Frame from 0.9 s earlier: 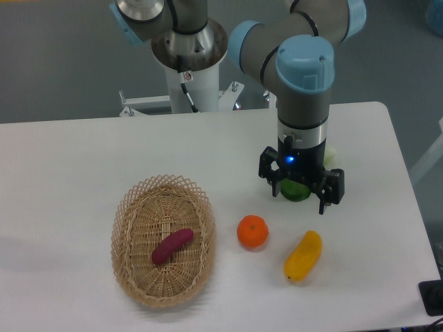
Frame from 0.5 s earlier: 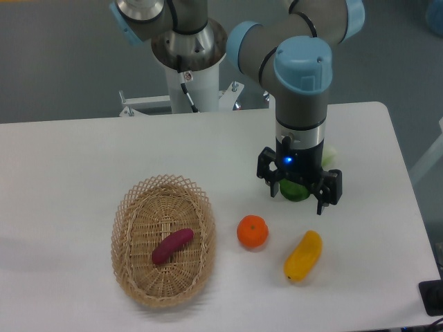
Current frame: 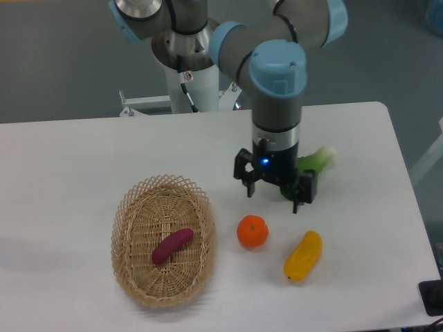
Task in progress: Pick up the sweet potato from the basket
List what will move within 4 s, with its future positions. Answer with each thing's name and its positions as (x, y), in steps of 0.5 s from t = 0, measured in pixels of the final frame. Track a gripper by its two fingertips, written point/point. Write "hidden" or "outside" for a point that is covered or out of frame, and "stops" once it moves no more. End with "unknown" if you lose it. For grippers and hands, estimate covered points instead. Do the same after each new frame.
purple sweet potato: (172, 246) (172, 246) (172, 246) (172, 246) (172, 246) (175, 249) (185, 251) (240, 236) (313, 205)
gripper: (293, 208)/(251, 194) (235, 221)/(196, 206) (192, 246)/(159, 228) (188, 252)/(157, 233) (185, 254)/(155, 235) (180, 253)/(166, 244) (179, 253)/(169, 247) (238, 243)/(226, 236) (322, 204)/(309, 197)

